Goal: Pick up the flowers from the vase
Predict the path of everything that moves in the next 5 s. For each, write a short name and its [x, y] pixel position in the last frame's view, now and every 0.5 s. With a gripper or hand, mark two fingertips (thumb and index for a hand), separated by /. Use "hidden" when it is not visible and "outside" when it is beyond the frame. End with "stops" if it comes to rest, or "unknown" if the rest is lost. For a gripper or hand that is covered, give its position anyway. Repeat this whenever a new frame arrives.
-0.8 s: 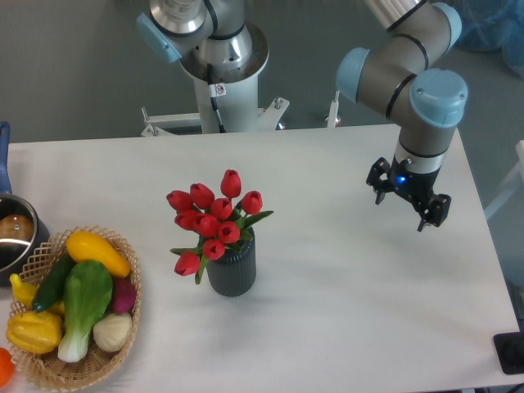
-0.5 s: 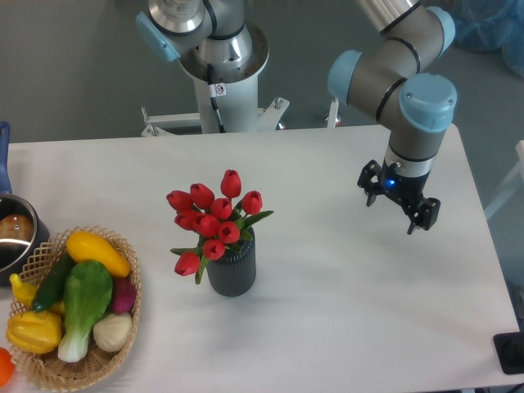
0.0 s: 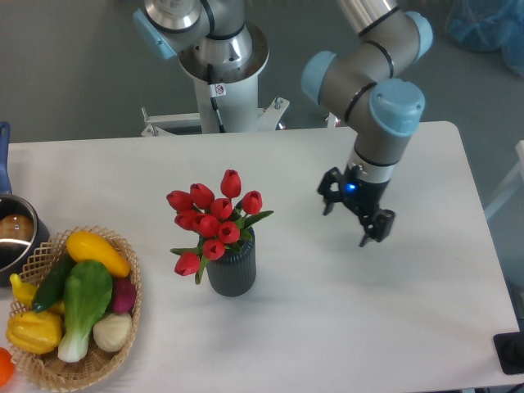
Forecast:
red tulip bouquet: [218, 224] [218, 224] [218, 224] [218, 224] [218, 224] [218, 224] [212, 223] [212, 225] [221, 224] [226, 221] [232, 205]
dark gray ribbed vase: [231, 259] [231, 259] [231, 259] [231, 259] [231, 259] [231, 259] [230, 258] [231, 257] [238, 255] [251, 255] [251, 255]
gripper: [365, 242]/[331, 214] [325, 231]/[290, 203] [312, 225]/[275, 197] [297, 225]/[260, 196] [284, 224]/[248, 193] [260, 228]/[225, 195] [239, 241]/[206, 204] [218, 234]/[218, 234] [229, 232]/[229, 232] [234, 229]/[234, 229] [240, 214]/[240, 214]

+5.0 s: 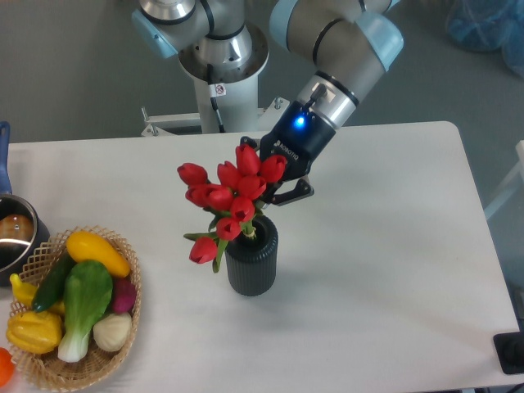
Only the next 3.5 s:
red tulip bouquet: [232, 205] [241, 189] [250, 174] [260, 159] [279, 145] [335, 132] [383, 141] [405, 169]
human hand: outside outside outside outside outside outside [204, 331]/[243, 323] [212, 300]/[264, 293]
gripper: [240, 214]/[240, 214] [247, 200]/[247, 200] [254, 190]/[254, 190] [268, 174]/[268, 174] [270, 159]/[270, 159] [325, 142]/[325, 142] [395, 155]/[395, 155] [416, 182]/[416, 182]

